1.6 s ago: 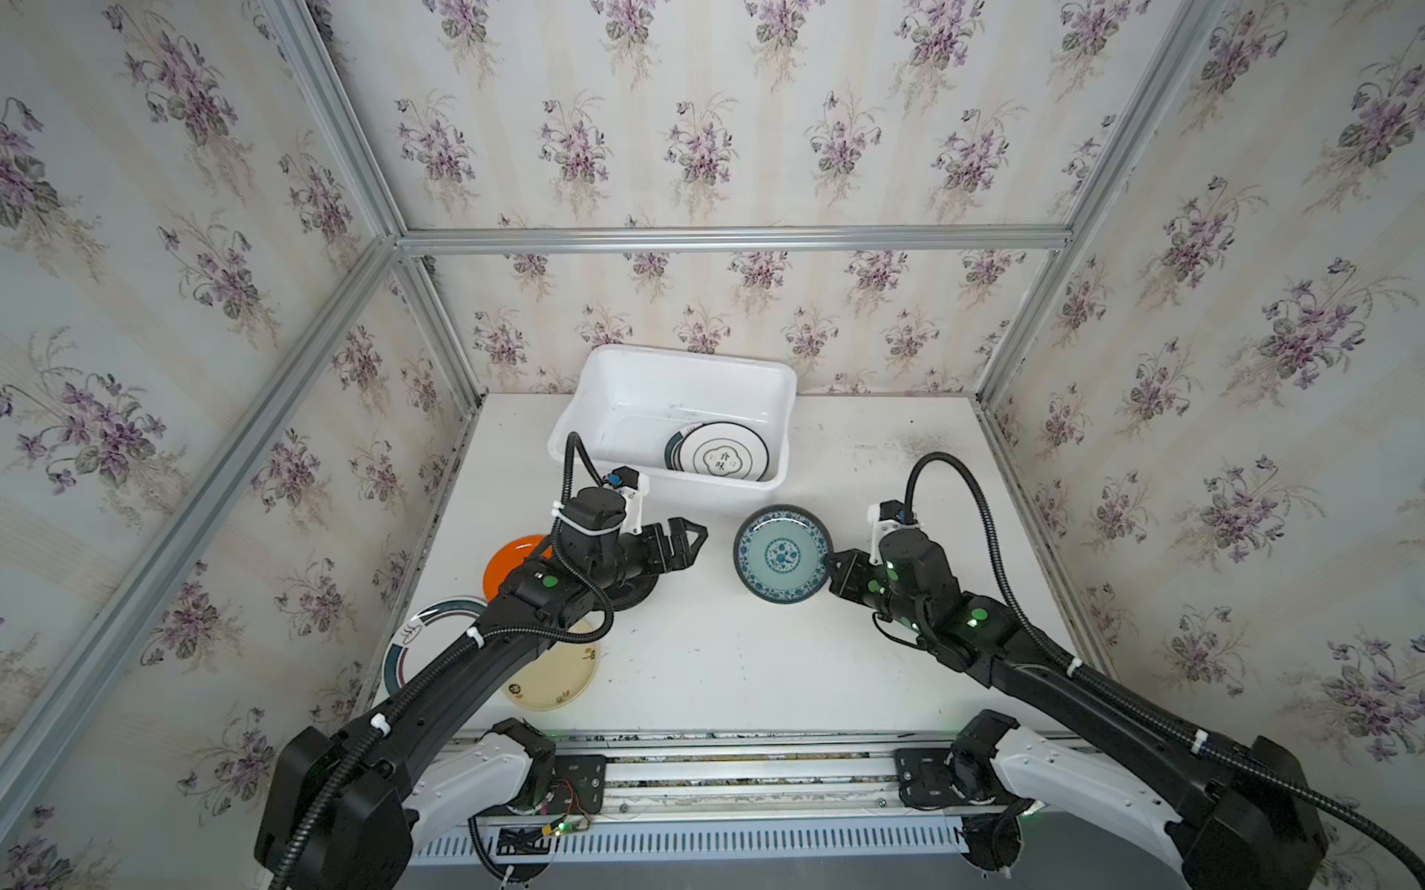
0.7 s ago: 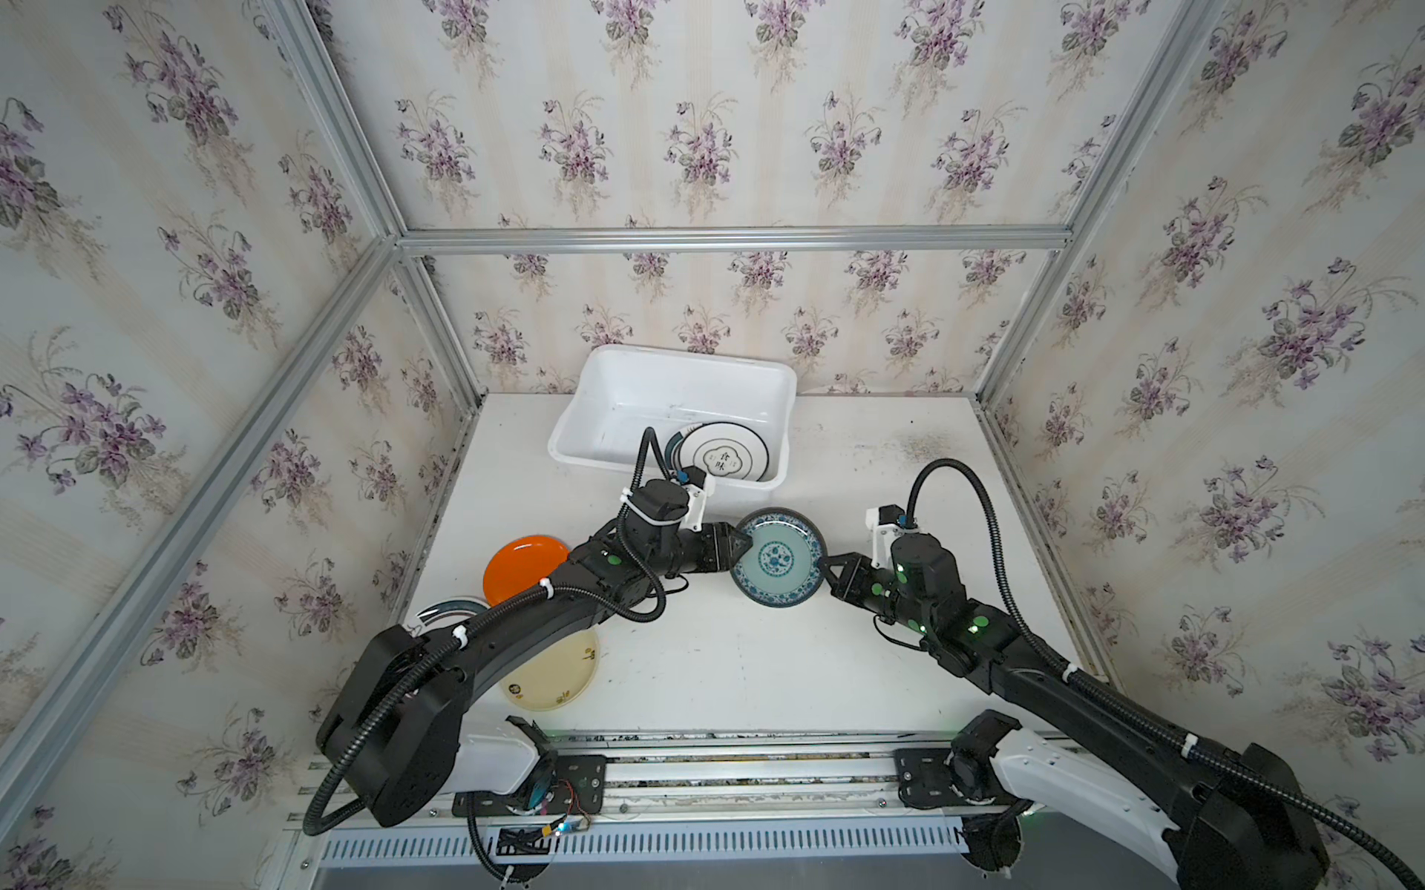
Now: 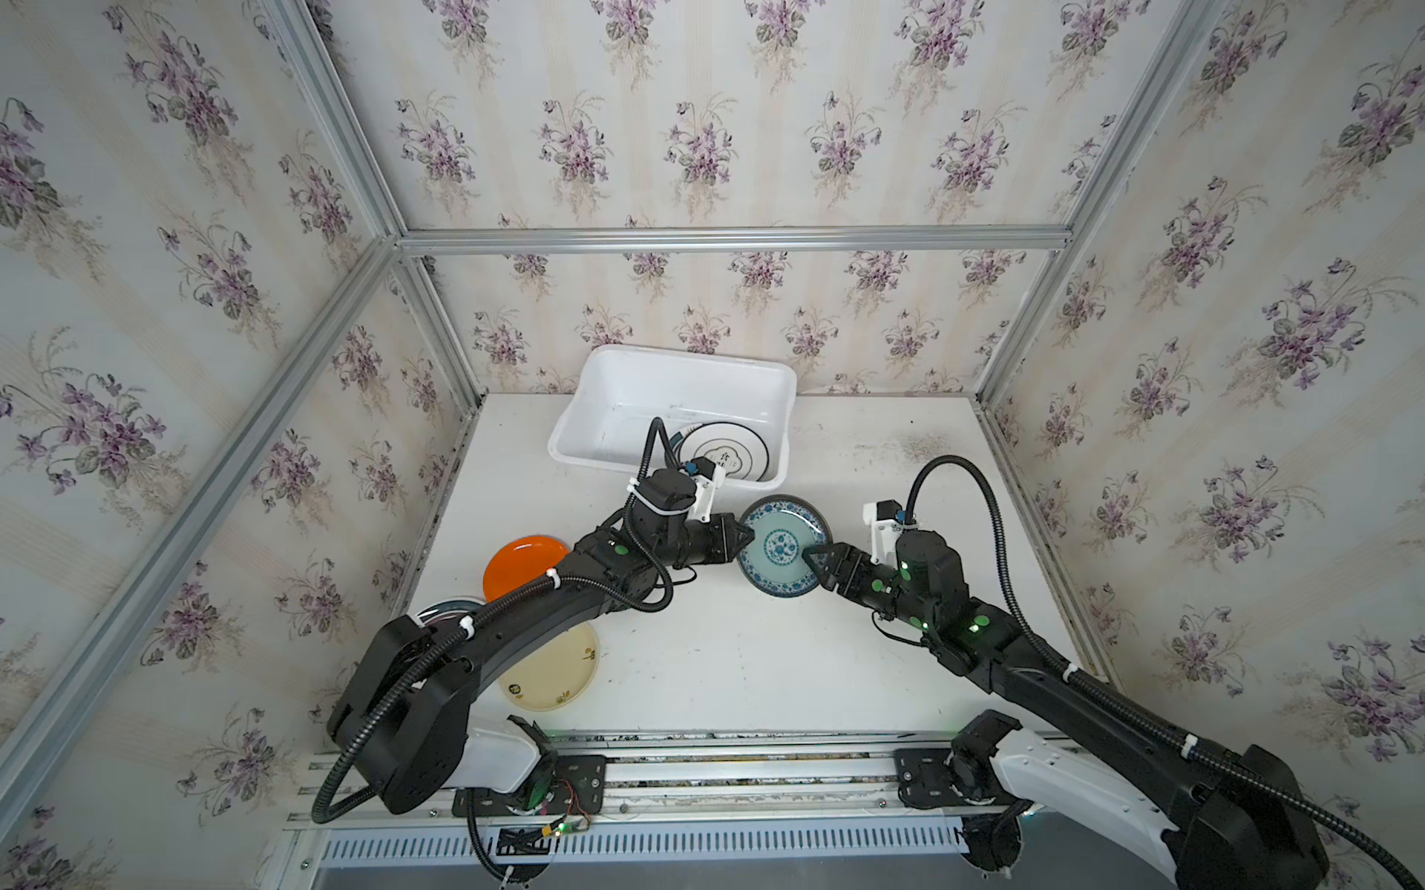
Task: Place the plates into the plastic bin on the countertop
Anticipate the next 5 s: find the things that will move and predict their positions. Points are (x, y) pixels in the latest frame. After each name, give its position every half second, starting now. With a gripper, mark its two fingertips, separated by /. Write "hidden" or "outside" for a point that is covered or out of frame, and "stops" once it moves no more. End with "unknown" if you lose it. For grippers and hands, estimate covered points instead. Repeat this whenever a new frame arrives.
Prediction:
teal patterned plate: (784, 545) (761, 481) (740, 423) (726, 409) (726, 427) (726, 440) (725, 445) stops
robot's left gripper: (749, 533)/(752, 533) (746, 483)/(749, 482) (704, 418)/(708, 417) (697, 406)/(700, 405) (696, 419)/(700, 418) (701, 435)/(704, 434) (689, 439)/(716, 435) (678, 417)/(724, 414) (660, 419)/(711, 415) (648, 475)/(702, 472) (611, 552)/(665, 543)
robot's right gripper: (804, 552)/(825, 562) (802, 533)/(836, 548) (803, 512)/(843, 524) (811, 509)/(853, 523) (813, 509)/(855, 525) (812, 502)/(853, 521) (814, 501)/(854, 522) (818, 491)/(857, 512) (817, 502)/(855, 521) (785, 552)/(822, 559) (727, 588)/(764, 586)

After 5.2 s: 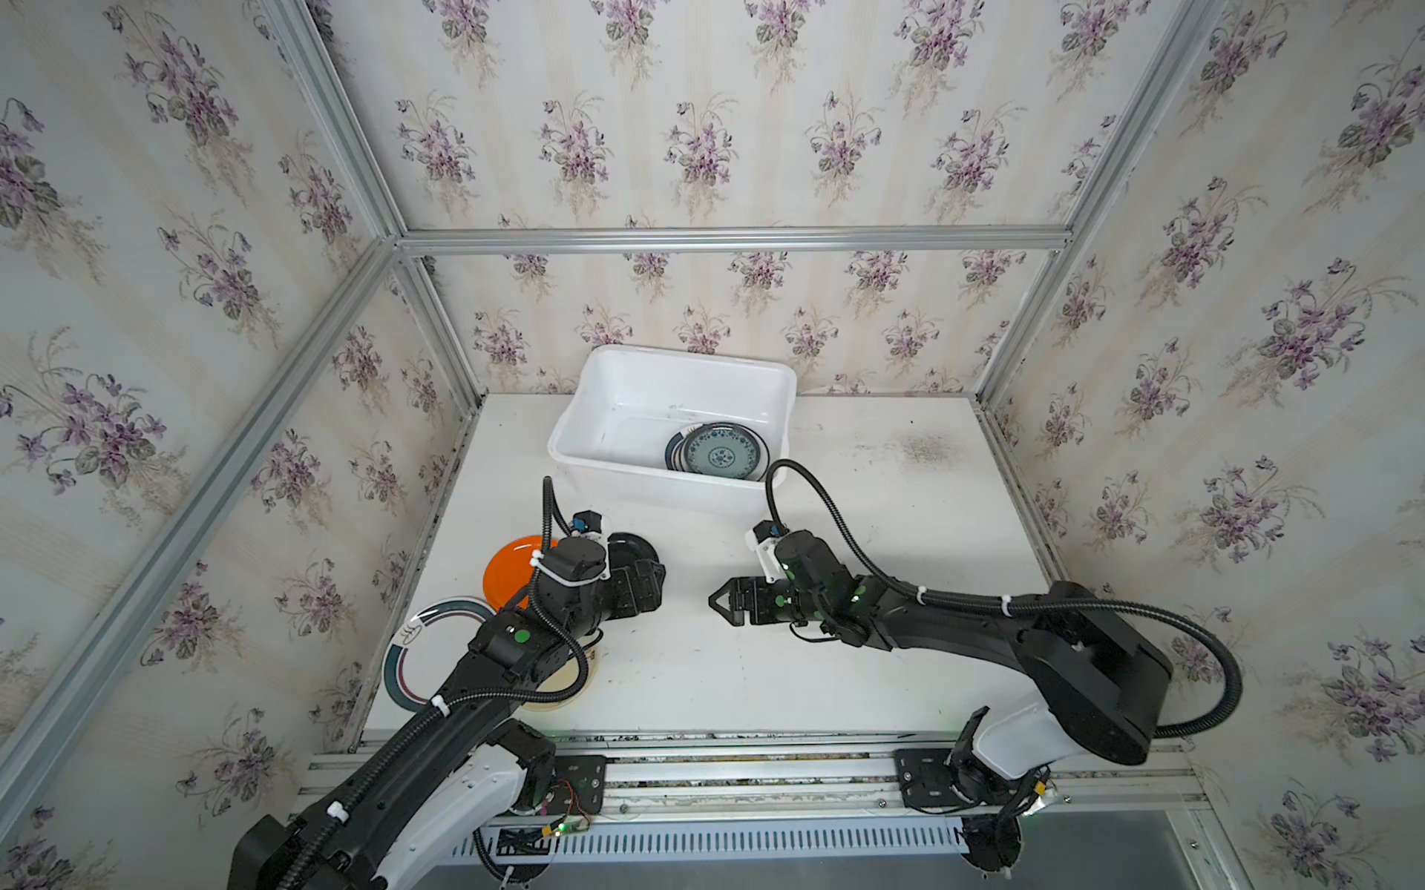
black plate: (617, 572) (617, 572) (617, 572) (617, 572) (617, 573) (617, 575) (625, 579) (664, 583) (704, 570) (733, 544) (762, 519)
robot's left gripper: (611, 578)/(662, 569) (591, 592)/(642, 581) (579, 599)/(628, 581) (580, 598)/(628, 579) (580, 596)/(628, 578) (581, 597)/(629, 579) (585, 598)/(632, 580) (590, 594)/(637, 577) (614, 583)/(661, 574) (646, 568)/(689, 568) (664, 562)/(703, 573)
robot's right gripper: (708, 602)/(744, 599) (666, 592)/(699, 589) (656, 586)/(682, 585) (648, 576)/(664, 575) (651, 568)/(662, 568) (645, 565)/(657, 564) (656, 564)/(660, 564) (701, 568)/(704, 568) (760, 566)/(763, 566) (825, 550)/(830, 551) (819, 513)/(823, 513)

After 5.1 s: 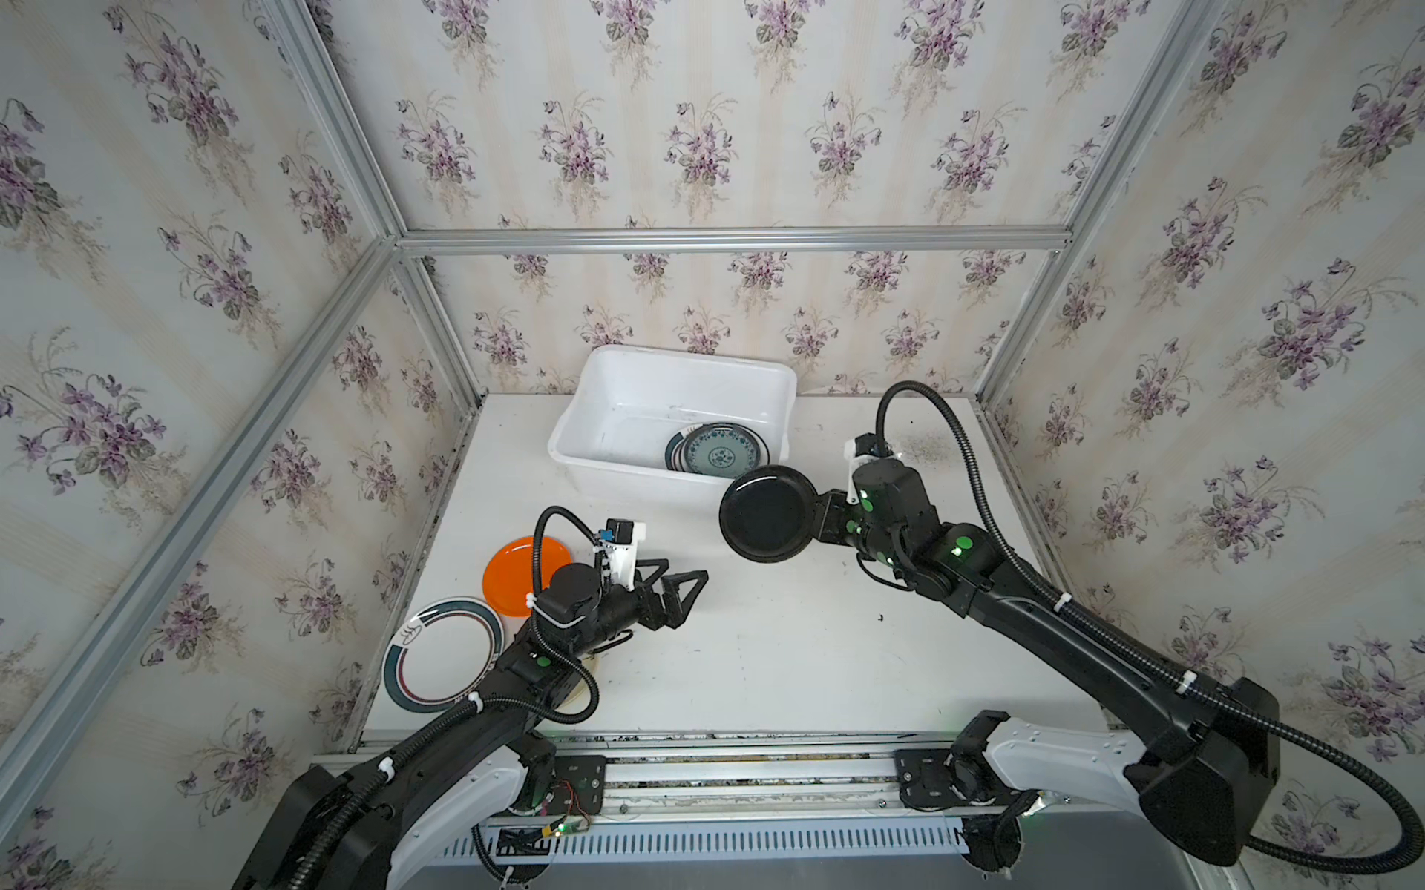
black plate: (768, 514) (744, 455) (726, 421) (726, 443) (728, 448) stops
cream plate: (548, 661) (548, 661) (548, 661) (548, 661) (548, 661) (548, 661) (548, 661) (548, 661) (548, 661) (570, 652) (592, 643)
robot's left gripper: (669, 563)/(706, 576) (672, 561)/(707, 576) (653, 558)/(695, 569) (640, 559)/(685, 566) (636, 560)/(682, 566) (637, 562)/(683, 560) (590, 594)/(643, 576) (576, 641)/(630, 619) (591, 644)/(643, 623) (621, 629)/(671, 614) (664, 613)/(714, 607)
robot's right gripper: (812, 500)/(816, 501) (783, 435)/(787, 436) (761, 406)/(764, 406) (756, 423)/(760, 423) (756, 433)/(763, 433) (731, 416)/(773, 416) (756, 433)/(799, 434) (794, 482)/(836, 481) (801, 527)/(840, 524) stops

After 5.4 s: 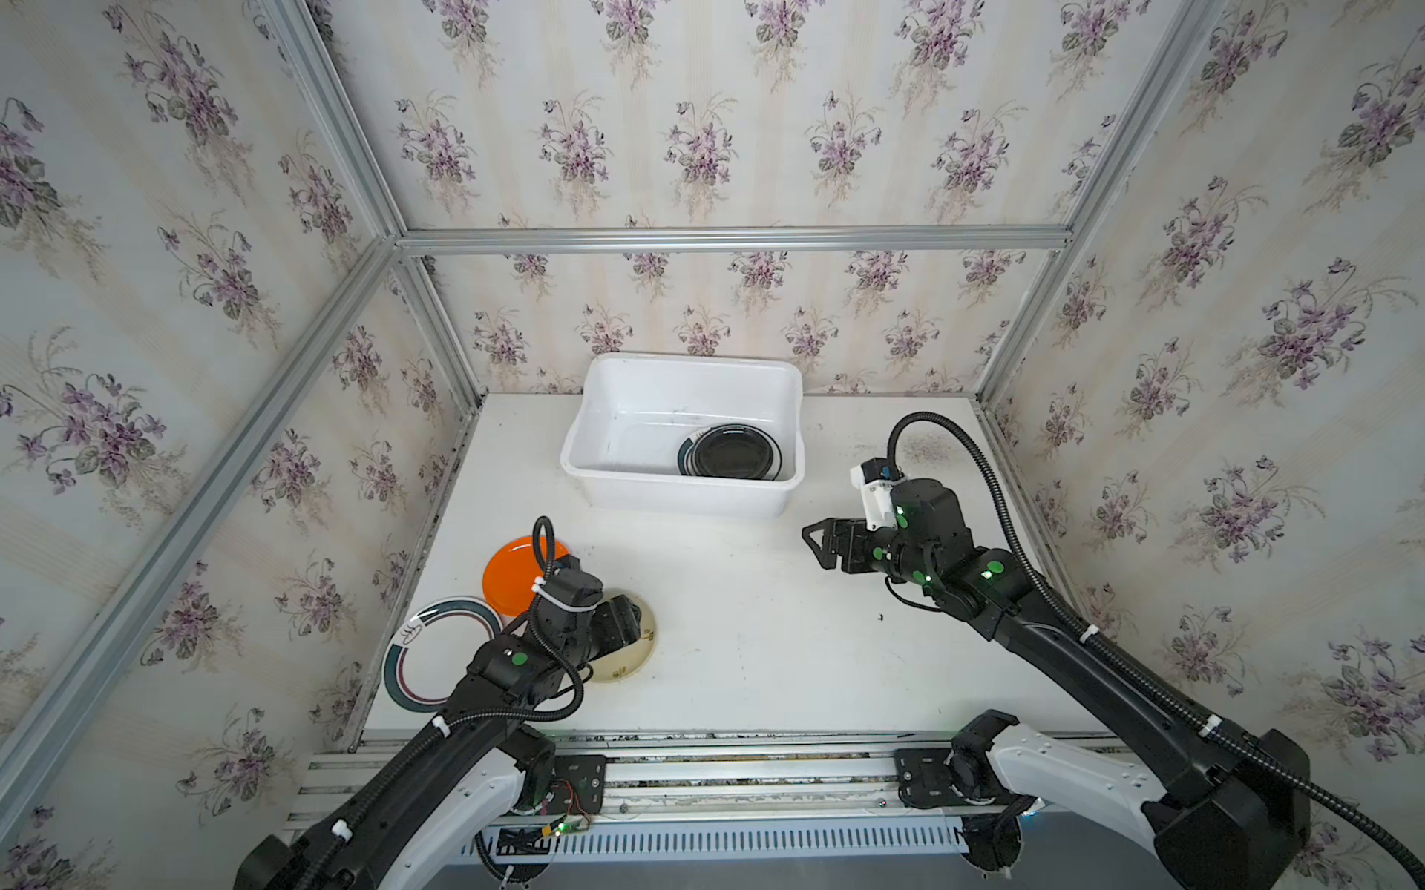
cream plate: (610, 636) (612, 634) (612, 634) (620, 629) (640, 619) (656, 606) (668, 599) (678, 596) (705, 584) (732, 571) (756, 567)
robot's left gripper: (600, 629)/(639, 612) (559, 662)/(608, 634) (562, 666)/(598, 644) (575, 644)/(601, 626) (594, 627)/(610, 618) (611, 611)/(618, 607) (628, 603)/(632, 602) (636, 599)/(639, 598) (651, 586)/(653, 585) (688, 568)/(691, 567) (712, 561)/(715, 561)
robot's right gripper: (803, 532)/(843, 531) (801, 536)/(842, 532) (801, 543)/(841, 539) (794, 544)/(830, 546) (797, 551)/(834, 556) (796, 558)/(833, 565) (798, 567)/(835, 574) (799, 570)/(835, 580) (785, 570)/(814, 582) (780, 567)/(795, 575) (791, 568)/(794, 570)

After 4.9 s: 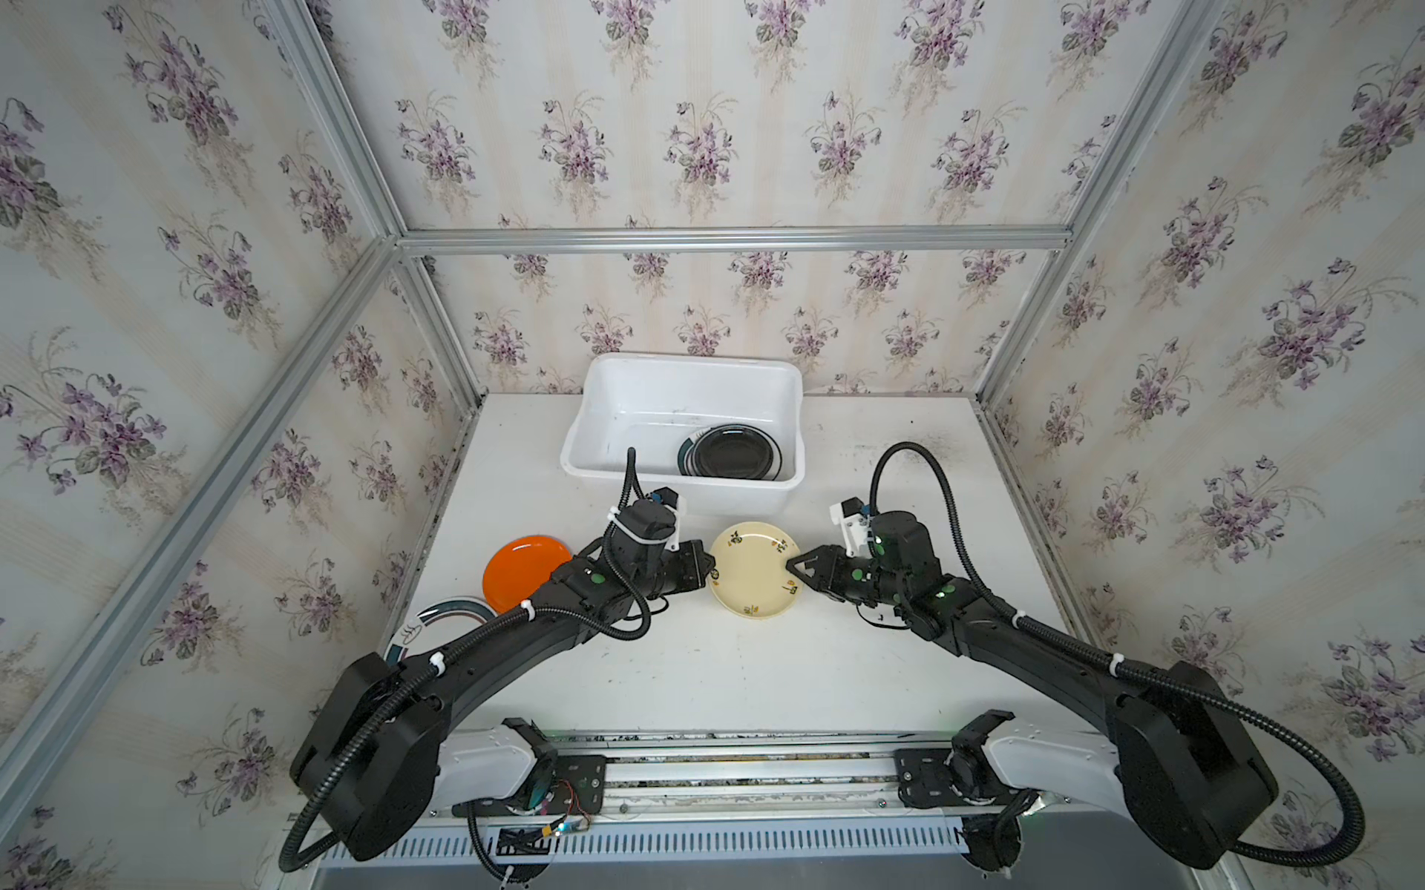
cream plate: (755, 567) (759, 565) (764, 538) (757, 518) (744, 474) (739, 435) (739, 442) (739, 449) (748, 458) stops
robot's left gripper: (711, 562)/(714, 561) (692, 563)/(734, 558) (680, 555)/(727, 550) (662, 543)/(708, 537) (639, 541)/(685, 534) (628, 544)/(675, 538) (620, 545)/(669, 539) (617, 545)/(667, 539) (617, 546)/(667, 539) (613, 546)/(663, 537) (586, 553)/(636, 536)
robot's right gripper: (786, 566)/(795, 570) (795, 567)/(798, 569) (802, 540)/(805, 541) (799, 517)/(802, 518) (785, 471)/(788, 472) (767, 424)/(771, 425) (767, 435)/(770, 436) (762, 441)/(777, 441) (751, 427)/(787, 429) (761, 413)/(800, 415) (802, 478)/(841, 481)

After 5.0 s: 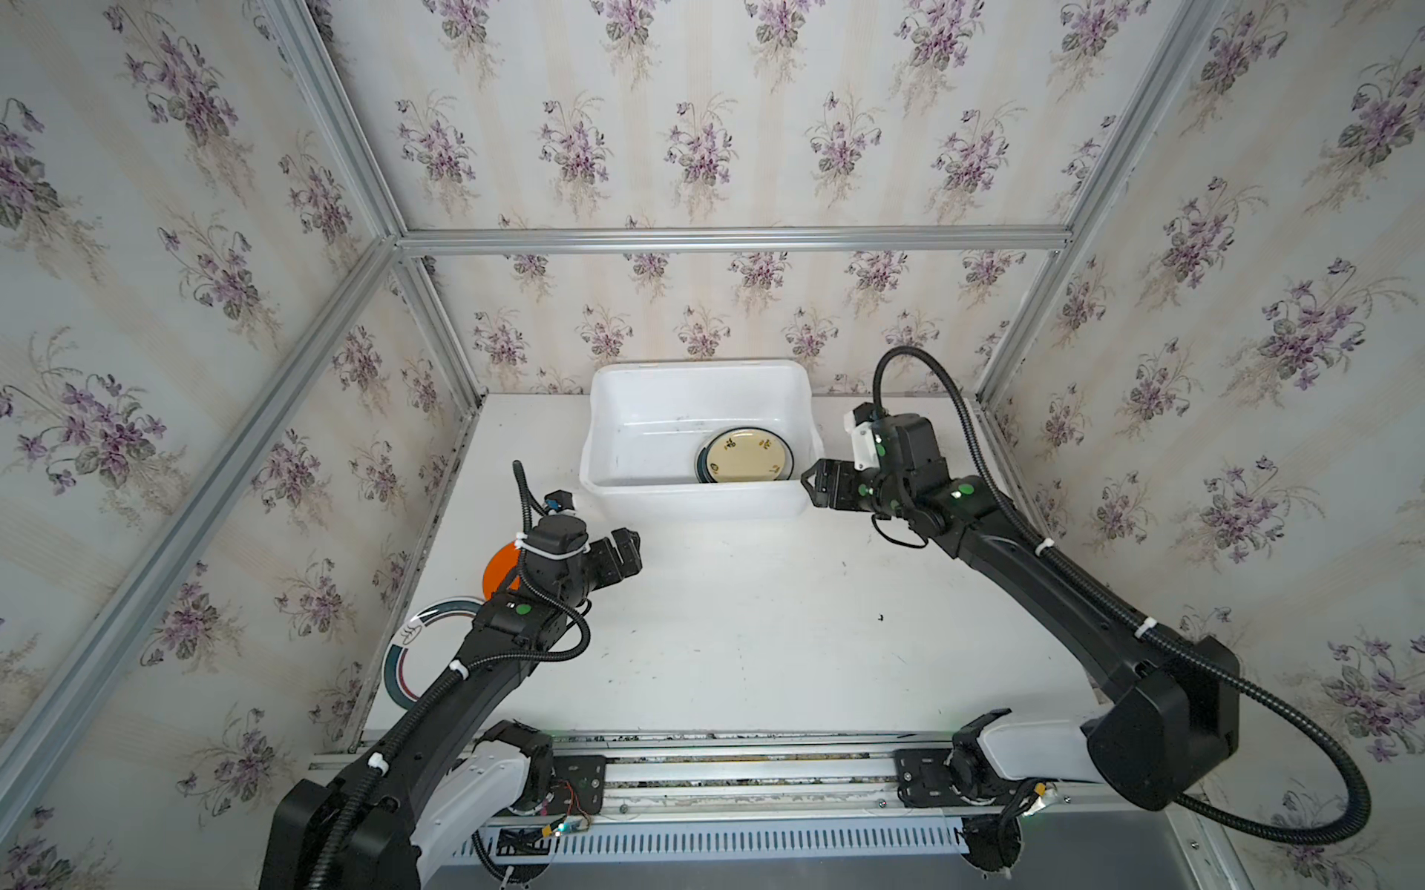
orange plate: (528, 574) (529, 575) (529, 576) (539, 581) (565, 589) (587, 587) (590, 587) (590, 587) (596, 584) (608, 578) (615, 574)
robot's left gripper: (586, 553)/(636, 536) (567, 558)/(616, 534) (557, 579)/(605, 552) (575, 585)/(621, 560) (608, 595)/(654, 575) (602, 584)/(649, 563) (543, 592)/(590, 560) (538, 610)/(586, 579) (557, 605)/(583, 589) (570, 591)/(588, 581) (580, 591)/(594, 583)
robot's right gripper: (802, 477)/(841, 481) (807, 527)/(841, 534) (811, 532)/(845, 538) (810, 539)/(844, 546) (810, 541)/(845, 548) (812, 538)/(847, 545) (817, 547)/(854, 552) (822, 552)/(860, 554) stops

